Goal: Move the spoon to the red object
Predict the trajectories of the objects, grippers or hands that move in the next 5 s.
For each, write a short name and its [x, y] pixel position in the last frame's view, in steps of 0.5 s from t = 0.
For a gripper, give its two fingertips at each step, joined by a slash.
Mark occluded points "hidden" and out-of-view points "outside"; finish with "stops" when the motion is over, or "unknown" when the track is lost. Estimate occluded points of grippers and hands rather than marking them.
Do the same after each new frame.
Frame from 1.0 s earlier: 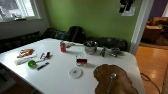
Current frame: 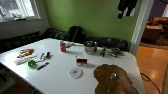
metal spoon: [112, 82] [112, 82] [112, 82] [112, 82] [112, 82] [112, 82] [111, 81] [109, 75] [108, 68] [101, 55] [93, 47]
gripper: [127, 17]/[120, 19] [125, 44]/[114, 47] [125, 52]/[114, 55] [126, 61]/[113, 61] [132, 74]/[118, 76] [121, 74]/[108, 73] [117, 80]/[104, 78] [114, 84]/[109, 83] [108, 72]/[106, 72] [104, 59]/[103, 59] [91, 43]/[90, 43]

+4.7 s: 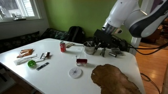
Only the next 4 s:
metal spoon: [97, 48] [89, 47] [86, 49] [85, 52] [83, 55] [81, 56] [81, 57] [80, 59] [78, 61]
gripper: [96, 49]/[96, 49] [88, 44]/[88, 44] [83, 53]/[83, 53] [85, 54]/[84, 53] [83, 56]/[83, 55] [82, 57]/[82, 56] [81, 58]/[81, 57] [79, 60]/[79, 59] [77, 62]/[77, 60]

